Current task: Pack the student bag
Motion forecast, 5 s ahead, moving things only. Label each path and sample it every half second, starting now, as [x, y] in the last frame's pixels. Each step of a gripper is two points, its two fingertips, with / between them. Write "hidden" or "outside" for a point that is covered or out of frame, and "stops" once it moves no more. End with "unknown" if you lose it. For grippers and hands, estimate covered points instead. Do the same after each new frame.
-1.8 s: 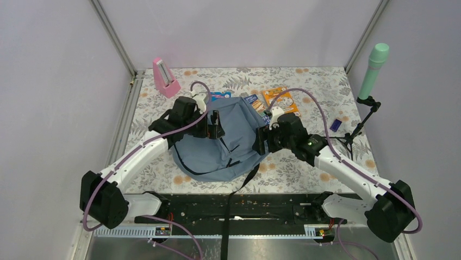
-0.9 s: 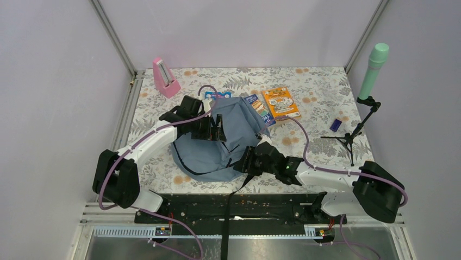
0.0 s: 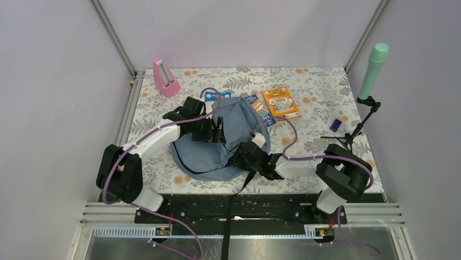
blue-grey backpack: [223, 141] [223, 140] [231, 137] [233, 136] stops
blue book with colourful landscape cover: [256, 113] [256, 113] [258, 104] stops
robot's left gripper: [208, 141]/[225, 142] [208, 143]/[225, 144] [220, 163]/[235, 168] [237, 167]/[251, 174] [230, 160]/[247, 164] [195, 146]/[214, 143] [182, 150]/[200, 144] [189, 148]/[202, 143] [191, 149]/[200, 145] stops
robot's right gripper: [230, 160]/[236, 162] [235, 161]/[235, 161] [257, 146]/[257, 146] [260, 147]/[267, 147] [251, 148]/[256, 147] [253, 149]/[259, 148] [255, 149]/[261, 148] stops

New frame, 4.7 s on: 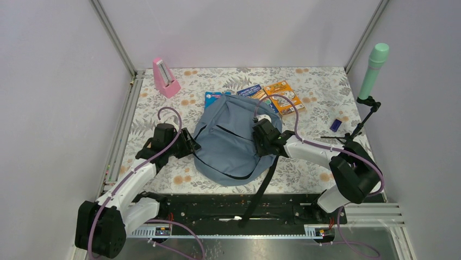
robot's left gripper: [192, 150]/[200, 147] [193, 150]/[200, 146] [193, 150]/[200, 146] [196, 149]/[197, 148] [196, 149]/[196, 149] [196, 148]/[196, 148] [194, 147]/[194, 147] [193, 147]/[193, 147] [189, 148]/[194, 144] [183, 142]/[197, 139] [204, 151]/[215, 156]
robot's right gripper: [257, 151]/[263, 150] [257, 149]/[263, 148] [257, 150]/[262, 149] [261, 152]/[261, 152] [254, 157]/[254, 157] [245, 169]/[245, 169] [238, 176]/[238, 176] [224, 181]/[224, 181] [211, 176]/[211, 176] [215, 162]/[215, 162] [217, 161]/[217, 161]

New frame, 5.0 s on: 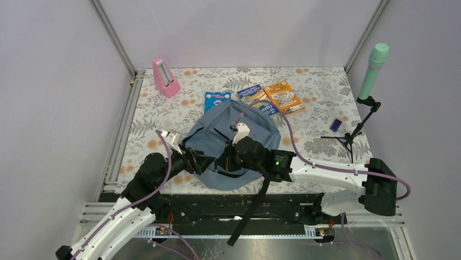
robot's left gripper: [203, 152]/[214, 157] [203, 159]/[212, 163] [208, 163]/[217, 168] [217, 164]/[222, 167] [221, 166]/[222, 166] [216, 164]/[217, 164] [217, 163]/[218, 163] [216, 161]/[216, 161] [210, 155]/[210, 155] [200, 148]/[200, 148] [191, 141]/[191, 141]
robot's right gripper: [217, 161]/[217, 161] [217, 162]/[217, 162] [218, 162]/[218, 162] [218, 162]/[218, 162] [219, 161]/[220, 161] [231, 168]/[244, 156] [222, 182]/[227, 165] [216, 173]/[216, 173] [219, 170]/[219, 170] [221, 171]/[221, 171] [221, 177]/[221, 177]

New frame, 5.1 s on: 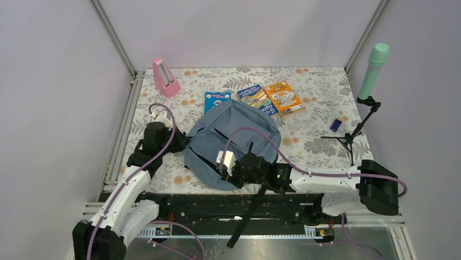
blue-grey backpack: [232, 144] [232, 144] [231, 144] [231, 143] [230, 143] [231, 143] [232, 143] [233, 145] [238, 147] [239, 152] [239, 153]
robot's left gripper: [189, 140]/[189, 139] [188, 132]/[188, 132] [189, 131]/[189, 131] [189, 132]/[189, 132] [189, 132]/[189, 132] [189, 132]/[189, 132] [189, 130]/[189, 130] [196, 124]/[196, 124] [205, 120]/[205, 120] [205, 115]/[212, 113] [178, 113]/[194, 107]
robot's right gripper: [222, 178]/[222, 178] [219, 182]/[224, 170] [214, 169]/[220, 161] [213, 176]/[219, 169] [206, 180]/[212, 171] [213, 167]/[213, 167] [223, 153]/[223, 153] [226, 158]/[226, 158] [225, 157]/[225, 157] [222, 160]/[222, 160] [230, 153]/[230, 153]

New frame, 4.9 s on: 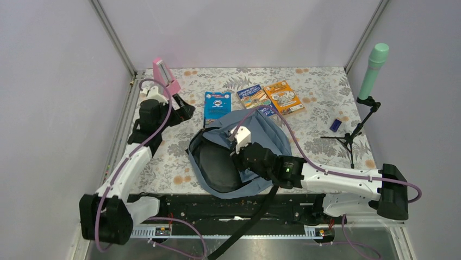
blue-grey backpack: [239, 153] [239, 153] [238, 153] [235, 153] [233, 152] [233, 152] [237, 152] [237, 152] [229, 152] [220, 152] [201, 159]
robot's left gripper: [177, 114]/[194, 107] [182, 152]/[195, 143] [190, 146]/[190, 146] [180, 150]/[180, 150] [174, 152]/[174, 152] [161, 154]/[172, 142] [190, 126]/[206, 130] [234, 122]/[244, 138] [248, 142]/[249, 142] [222, 138]/[222, 138] [200, 130]/[200, 130]
robot's right gripper: [230, 152]/[230, 152] [238, 144]/[238, 144] [257, 135]/[257, 135] [273, 125]/[273, 125] [277, 122]/[277, 122] [270, 125]/[270, 125] [258, 131]/[258, 131] [253, 137]/[253, 137] [253, 138]/[254, 138] [266, 121]/[283, 117] [276, 119]/[292, 114]

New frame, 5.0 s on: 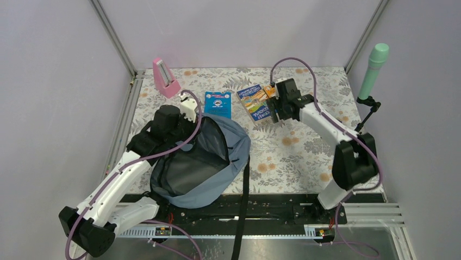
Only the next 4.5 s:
orange book: [284, 98] [284, 98] [284, 98] [286, 97] [286, 109] [278, 123] [271, 132] [266, 134] [270, 136] [272, 117]
robot's left gripper: [200, 130]/[200, 130] [194, 128]/[194, 128] [194, 129]/[194, 129] [193, 129]/[193, 129] [185, 123]/[204, 129] [216, 109]/[231, 110] [255, 130]/[267, 123] [266, 127]/[278, 120] [272, 130]/[273, 129] [269, 117]/[271, 117]
robot's right gripper: [276, 118]/[292, 112] [278, 118]/[290, 109] [284, 118]/[292, 109] [289, 109]/[289, 109] [290, 110]/[290, 110] [284, 129]/[284, 129] [278, 138]/[278, 138] [271, 140]/[271, 140] [265, 142]/[276, 139] [282, 125]/[301, 125]

